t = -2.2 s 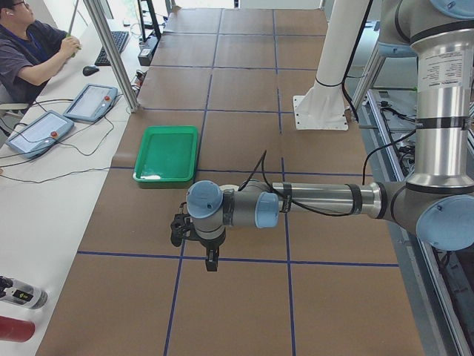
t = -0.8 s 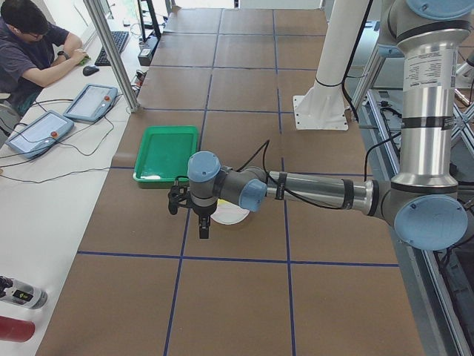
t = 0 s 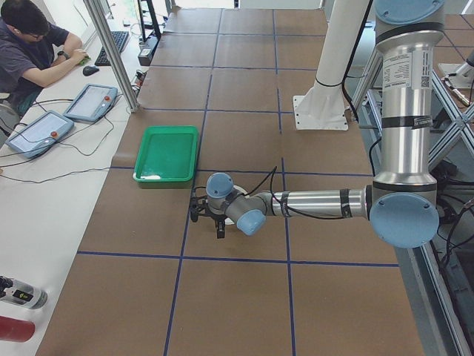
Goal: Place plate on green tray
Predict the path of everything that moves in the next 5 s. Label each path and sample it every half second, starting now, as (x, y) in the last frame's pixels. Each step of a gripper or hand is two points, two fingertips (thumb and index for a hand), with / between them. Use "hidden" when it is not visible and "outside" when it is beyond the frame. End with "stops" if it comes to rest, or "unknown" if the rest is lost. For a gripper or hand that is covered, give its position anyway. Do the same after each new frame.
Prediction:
white plate with yellow utensil: (230, 208) (230, 208) (230, 208) (230, 207) (233, 202) (235, 196) (223, 181) (206, 165) (192, 158) (179, 152) (169, 148)
black robot gripper: (221, 238)/(221, 231) (223, 235)/(223, 229) (225, 233)/(225, 227) (227, 231)/(227, 225) (227, 232)/(228, 226) (228, 233)/(229, 227) (214, 220)/(215, 215) (197, 203)/(197, 198) (186, 191)/(187, 186) (175, 178)/(176, 173) (167, 169)/(168, 164)
human hand on the left: (82, 50)/(89, 56) (82, 51)/(89, 56) (83, 51)/(89, 56) (83, 51)/(90, 56) (83, 51)/(90, 56) (83, 51)/(90, 56) (83, 51)/(90, 56) (82, 51)/(88, 55) (78, 51)/(84, 55) (74, 51)/(80, 55) (71, 50)/(77, 55)

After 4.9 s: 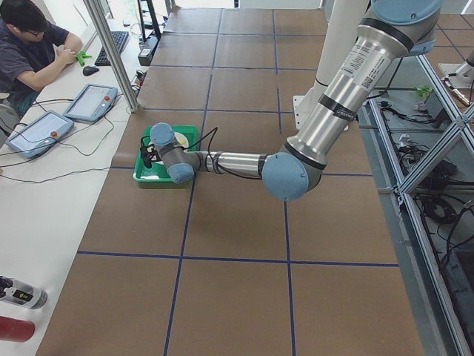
black robot gripper: (167, 168)/(167, 164) (168, 169)/(169, 165) (170, 170)/(170, 166) (172, 167)/(173, 162) (171, 170)/(172, 165) (166, 183)/(165, 178) (161, 196)/(159, 192) (192, 244)/(192, 238) (213, 272)/(214, 264) (215, 269)/(216, 262) (218, 266)/(218, 259)
human hand on the left: (71, 50)/(77, 55) (71, 50)/(77, 55) (71, 50)/(77, 55) (71, 50)/(77, 55) (72, 50)/(77, 55) (73, 50)/(78, 54) (74, 49)/(79, 53) (79, 56)/(84, 60) (82, 60)/(87, 65) stops
human hand on the right: (59, 50)/(56, 47) (59, 50)/(56, 47) (59, 50)/(56, 47) (59, 50)/(56, 47) (59, 50)/(56, 47) outside outside outside (55, 62)/(52, 67) stops

